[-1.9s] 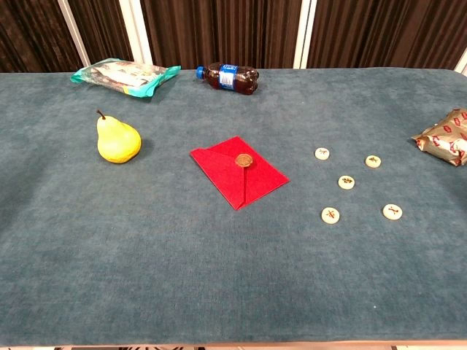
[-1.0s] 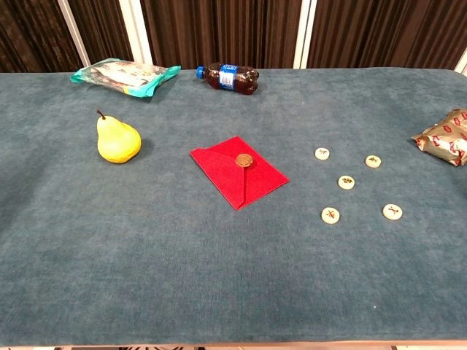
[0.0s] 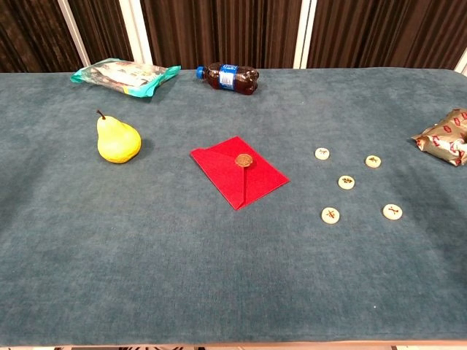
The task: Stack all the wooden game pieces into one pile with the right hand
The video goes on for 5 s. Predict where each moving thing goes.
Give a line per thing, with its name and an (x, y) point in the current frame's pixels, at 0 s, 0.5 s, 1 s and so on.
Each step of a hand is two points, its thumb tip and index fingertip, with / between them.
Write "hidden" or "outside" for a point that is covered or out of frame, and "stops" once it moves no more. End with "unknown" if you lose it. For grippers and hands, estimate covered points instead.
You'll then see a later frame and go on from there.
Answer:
round wooden game piece: (373, 161) (373, 161) (373, 161) (373, 161) (373, 161) (373, 162) (372, 160) (363, 169) (355, 173) (351, 177) (350, 178)
right robot hand: outside (414, 147)/(395, 118) (398, 155)/(384, 135) (382, 164)/(373, 149) (378, 166)/(372, 153) (377, 167)/(373, 154) (376, 166)/(372, 153) (368, 175)/(363, 161) (361, 180)/(355, 165) (357, 183)/(351, 169) (355, 184)/(349, 170)

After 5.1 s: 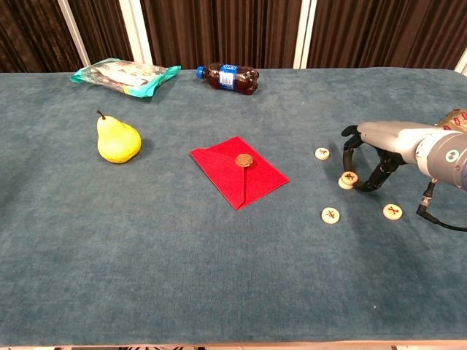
round wooden game piece: (322, 154) (322, 154) (322, 154) (322, 154) (322, 154) (322, 154) (322, 154) (322, 154) (323, 156) (326, 148) (346, 153)
right robot hand: (355, 184)/(348, 170) (353, 182)/(343, 166) (351, 178)/(337, 158) (338, 154)/(324, 132) (327, 151)/(318, 133) (327, 155)/(321, 142) (327, 159)/(323, 146) (325, 161)/(322, 148) (325, 162)/(323, 149) (329, 154)/(325, 141) (350, 159)/(343, 145)

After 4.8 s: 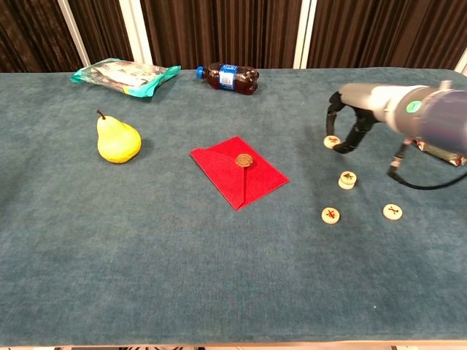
round wooden game piece: (332, 142) (363, 165) (356, 171) (350, 173) (347, 174) (348, 173) (351, 173) (351, 174) (350, 174) (350, 174) hidden
right robot hand: (335, 147)/(330, 134) (367, 171)/(359, 157) (360, 178)/(353, 163) (354, 179)/(347, 165) (350, 179)/(344, 166) (352, 178)/(345, 165) (355, 178)/(348, 165) (355, 179)/(348, 166) (353, 176)/(345, 163) (347, 170)/(333, 147) (338, 197)/(319, 169)

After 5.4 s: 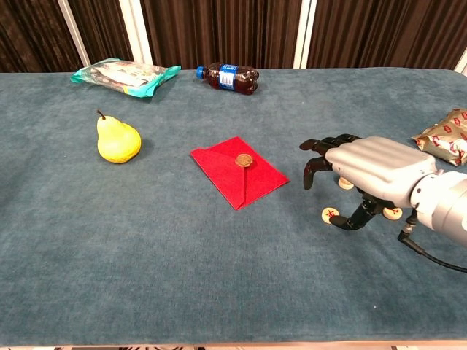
round wooden game piece: (331, 215) (331, 215) (331, 215) (331, 215) (331, 215) (331, 215) (331, 217) (332, 217) (337, 187) (352, 162) (352, 162)
right robot hand: (331, 219)/(307, 187) (335, 222)/(314, 194) (339, 222)/(324, 201) (339, 222)/(328, 205) (336, 225)/(325, 207) (335, 225)/(325, 207) (336, 226)/(326, 209) (336, 225)/(327, 209) (342, 196)/(332, 179) (356, 170)/(347, 154) (356, 170)/(348, 154)

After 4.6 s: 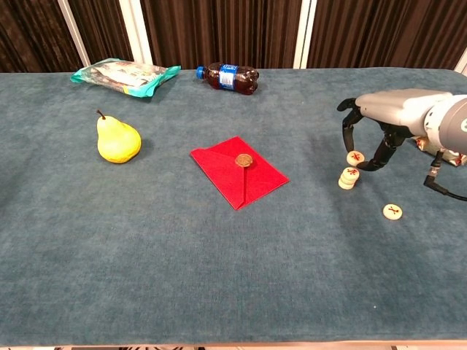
round wooden game piece: (355, 158) (352, 163) (352, 166) (353, 168) stops
right robot hand: (359, 166)/(350, 150) (355, 171)/(347, 155) (355, 173)/(348, 158) (356, 175)/(349, 160) (357, 176)/(349, 161) (356, 176)/(348, 161) (357, 169)/(346, 151) (389, 175)/(372, 150) (407, 202)/(388, 173) (402, 222)/(384, 192) (402, 222)/(391, 201)

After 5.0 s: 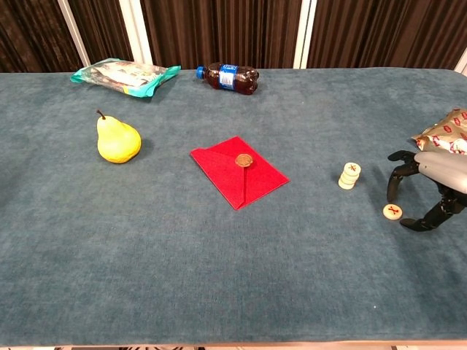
round wooden game piece: (393, 211) (393, 212) (393, 213) (392, 214) (391, 196) (376, 171) (356, 156) (353, 162) stops
right robot hand: (402, 222)/(391, 201) (399, 223)/(391, 204) (397, 222)/(390, 205) (395, 223)/(389, 206) (393, 205)/(387, 188) (378, 179)/(371, 163) (358, 162)/(351, 147) (355, 167)/(349, 153) stops

